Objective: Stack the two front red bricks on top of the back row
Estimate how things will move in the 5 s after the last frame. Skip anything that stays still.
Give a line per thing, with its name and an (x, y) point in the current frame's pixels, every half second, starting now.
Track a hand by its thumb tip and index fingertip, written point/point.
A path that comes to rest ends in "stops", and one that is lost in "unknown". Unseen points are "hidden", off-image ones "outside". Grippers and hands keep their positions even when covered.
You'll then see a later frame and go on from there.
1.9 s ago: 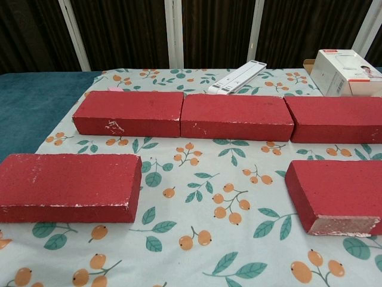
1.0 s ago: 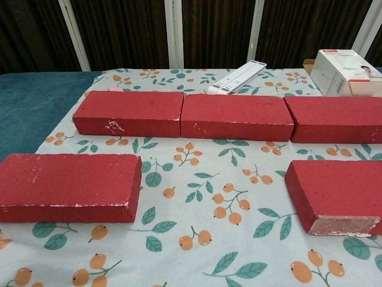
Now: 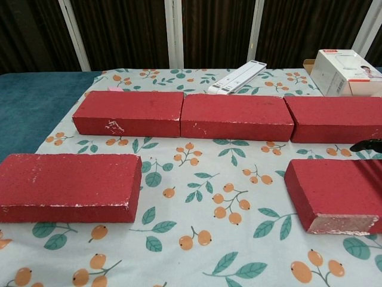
red brick with grey chipped patch: (344, 195) (342, 191) (341, 190) (342, 135) (324, 96) (302, 82) (290, 92) (287, 96) (288, 99) (290, 100) (292, 100)
right robot hand: (381, 219)/(350, 149) (381, 219)/(343, 150) (381, 218)/(340, 156) (381, 161)/(347, 104) (341, 115)/(315, 70) (304, 96)/(285, 60) (292, 106)/(275, 72) (290, 110)/(273, 75) (290, 112)/(274, 78) (292, 114)/(277, 79) (294, 114)/(278, 80)

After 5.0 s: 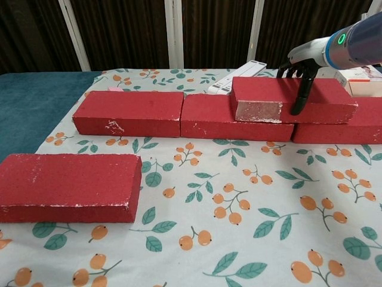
right robot hand: (294, 114)/(278, 80) (295, 115)/(277, 75) (291, 108)/(273, 68) (328, 107)/(300, 50) outside outside outside outside outside outside outside
left robot hand: outside outside outside outside outside outside (0, 161)/(24, 99) (8, 188)/(61, 124) (27, 201)/(76, 137) (36, 206)/(80, 143) (39, 211)/(81, 148)

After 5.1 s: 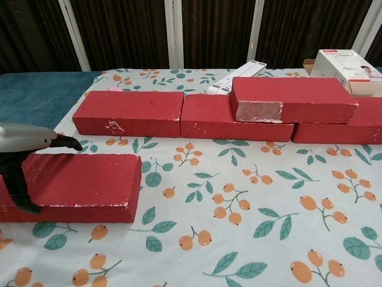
red brick with worn edges: (67, 188) (67, 187) (66, 182) (72, 155) (94, 105) (115, 67) (141, 66) (152, 78) (157, 85) (165, 91) (170, 92)
left robot hand: (39, 212)/(81, 149) (42, 213)/(85, 152) (42, 207)/(82, 150) (50, 179)/(88, 123) (77, 124)/(109, 76) (103, 80)/(126, 43) (128, 77)/(148, 45) (139, 87)/(162, 57) (145, 94)/(169, 64) (153, 99)/(177, 69) (158, 100)/(181, 70)

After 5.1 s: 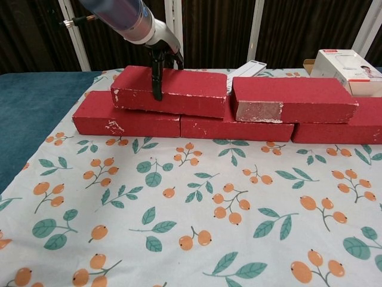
red brick with worn edges: (170, 91) (175, 95) (174, 94) (176, 93) (178, 95) (179, 96) (177, 95) (172, 92) (174, 92) (179, 94) (179, 95)
left robot hand: (159, 100)/(181, 70) (164, 103)/(186, 74) (164, 103)/(184, 72) (166, 103)/(184, 72) (169, 105)/(187, 73) (169, 107)/(187, 74) (167, 106)/(185, 73) (163, 103)/(180, 71) (164, 103)/(182, 71) (170, 105)/(188, 72) (170, 106)/(187, 73)

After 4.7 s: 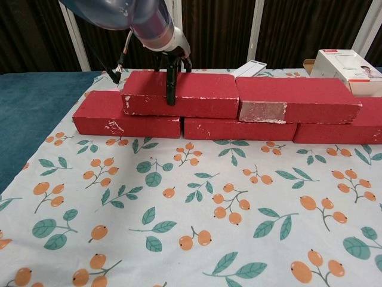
red brick with grey chipped patch: (297, 100) (297, 100) (297, 100) (297, 100) (297, 100) (297, 100) (297, 100) (297, 100) (302, 101) (306, 101) (306, 101)
red brick with worn edges: (181, 94) (178, 95) (179, 96) (179, 96) (179, 96) (178, 96) (178, 96) (178, 96) (185, 97) (190, 97) (190, 97)
left robot hand: (171, 105)/(189, 73) (168, 106)/(186, 73) (170, 107)/(187, 74) (170, 104)/(187, 73) (169, 94)/(186, 65) (116, 75)/(139, 46) (81, 87)/(104, 63) (91, 105)/(112, 83) (107, 113)/(128, 88) (105, 112)/(125, 88) (73, 106)/(98, 78)

